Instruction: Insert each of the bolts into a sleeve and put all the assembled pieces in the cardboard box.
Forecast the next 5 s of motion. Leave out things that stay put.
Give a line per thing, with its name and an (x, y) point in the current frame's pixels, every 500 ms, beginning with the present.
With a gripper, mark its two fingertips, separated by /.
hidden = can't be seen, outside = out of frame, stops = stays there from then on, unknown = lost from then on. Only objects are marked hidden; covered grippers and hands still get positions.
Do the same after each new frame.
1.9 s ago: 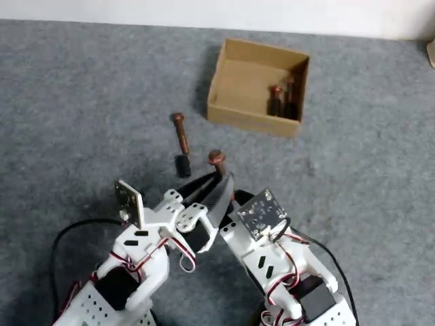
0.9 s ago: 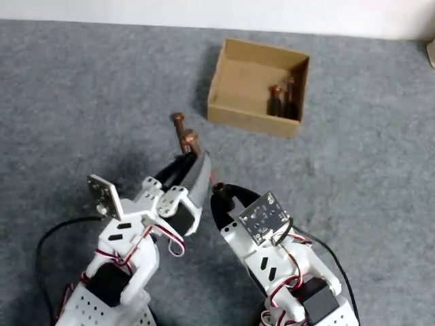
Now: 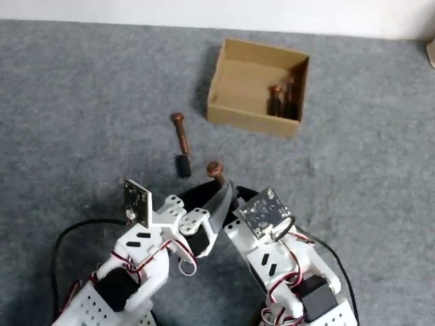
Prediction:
copper bolt: (224, 185) (228, 177) (235, 189) (240, 191) (253, 162) hidden hidden hidden hidden (267, 101) (267, 101)
black sleeve: (230, 196) (237, 192) (238, 193) (240, 190) (252, 164) hidden hidden hidden hidden (267, 98) (267, 98)
left gripper: (220, 180)/(230, 181) (206, 173)/(235, 179) (201, 174)/(240, 187) (177, 165)/(197, 171) (155, 152)/(159, 153) (149, 147)/(153, 148) (149, 145)/(153, 146) (148, 143)/(152, 144) (132, 143)/(137, 144) (119, 142)/(123, 143) (108, 141)/(112, 141)
right gripper: (222, 196)/(237, 187) (227, 191)/(243, 181) (227, 191)/(243, 181) (229, 187)/(245, 178) (242, 160)/(259, 153) (253, 131)/(271, 125) (257, 111)/(278, 105) (261, 90)/(284, 86) (214, 123)/(270, 87) (173, 164)/(238, 117) (169, 168)/(212, 139)

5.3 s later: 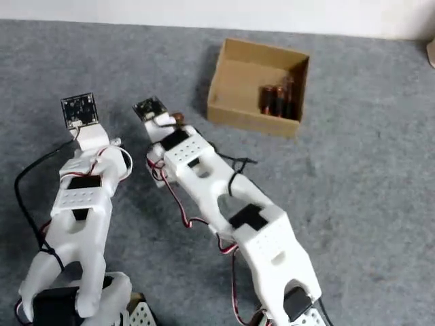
copper bolt: (181, 133) (181, 133) hidden hidden (181, 133) (181, 133) (181, 133) (181, 134) (183, 136) (177, 118) (163, 123)
black sleeve: hidden hidden (186, 168) hidden (249, 154) (272, 186) (278, 195) (277, 195) (275, 194) (271, 191) (251, 191)
left gripper: (101, 140)/(105, 140) (101, 140)/(105, 140) (103, 139)/(108, 139) (127, 136)/(136, 137) (164, 124)/(177, 127) (170, 114)/(187, 115) (170, 121)/(191, 120) (172, 129)/(190, 126) (176, 128)/(187, 126) (171, 105)/(181, 104) (158, 116)/(170, 116)
right gripper: (166, 171)/(196, 152) (170, 170)/(193, 157) (175, 155)/(191, 147) (194, 136)/(211, 127) (241, 160)/(259, 150) (262, 192)/(280, 182) (267, 201)/(286, 191) (267, 201)/(286, 191) (264, 200)/(283, 190) (261, 193)/(279, 184) (241, 191)/(259, 183)

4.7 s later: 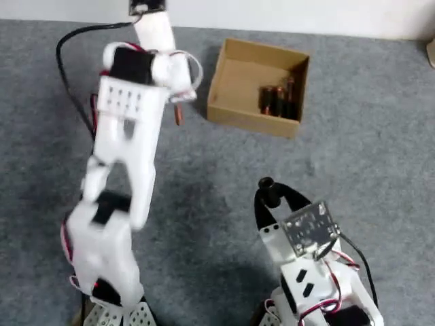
copper bolt: (176, 103) (154, 136) (191, 153) (207, 166) (219, 178) (229, 188) (235, 195) (236, 196) (252, 175) (267, 106) hidden
black sleeve: (269, 192) (239, 191) (227, 196) (228, 198) (232, 198) (235, 198) (235, 198) (236, 198) (251, 177) (266, 110) hidden
left gripper: (169, 88)/(179, 88) (151, 134)/(164, 135) (187, 147)/(201, 147) (203, 158)/(217, 159) (214, 170)/(229, 170) (218, 176)/(242, 184) (214, 173)/(254, 201) (184, 152)/(202, 164) (151, 137)/(156, 138) (140, 134)/(144, 134) (144, 136)/(148, 136)
right gripper: (259, 192)/(277, 184) (230, 191)/(247, 182) (218, 197)/(235, 187) (219, 198)/(236, 188) (223, 197)/(240, 187) (225, 197)/(242, 187) (225, 196)/(242, 187) (225, 197)/(242, 186) (240, 173)/(258, 165) (255, 102)/(275, 95) (259, 70)/(280, 66)

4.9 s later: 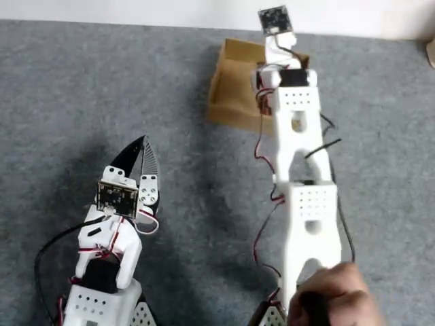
left gripper: (144, 136)/(148, 136) (144, 136)/(148, 136) (139, 135)/(142, 135) (68, 140)/(76, 140) outside outside outside (69, 193)/(75, 193) (111, 207)/(116, 208) (116, 212)/(120, 213) (120, 216)/(125, 217)
right gripper: (260, 68)/(278, 64) (258, 77)/(286, 72) (253, 62)/(311, 54) (210, 111)/(305, 69) (181, 179)/(243, 134) (138, 208)/(184, 164) (116, 181)/(167, 141) (194, 134)/(280, 92) (276, 209)/(361, 191) (288, 222)/(369, 211) (300, 234)/(377, 232)

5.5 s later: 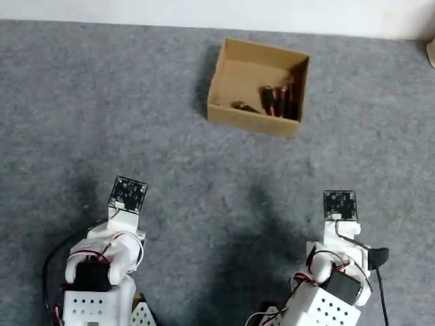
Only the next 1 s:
right gripper: (312, 247)/(385, 252) (294, 245)/(363, 231) (284, 244)/(352, 220)

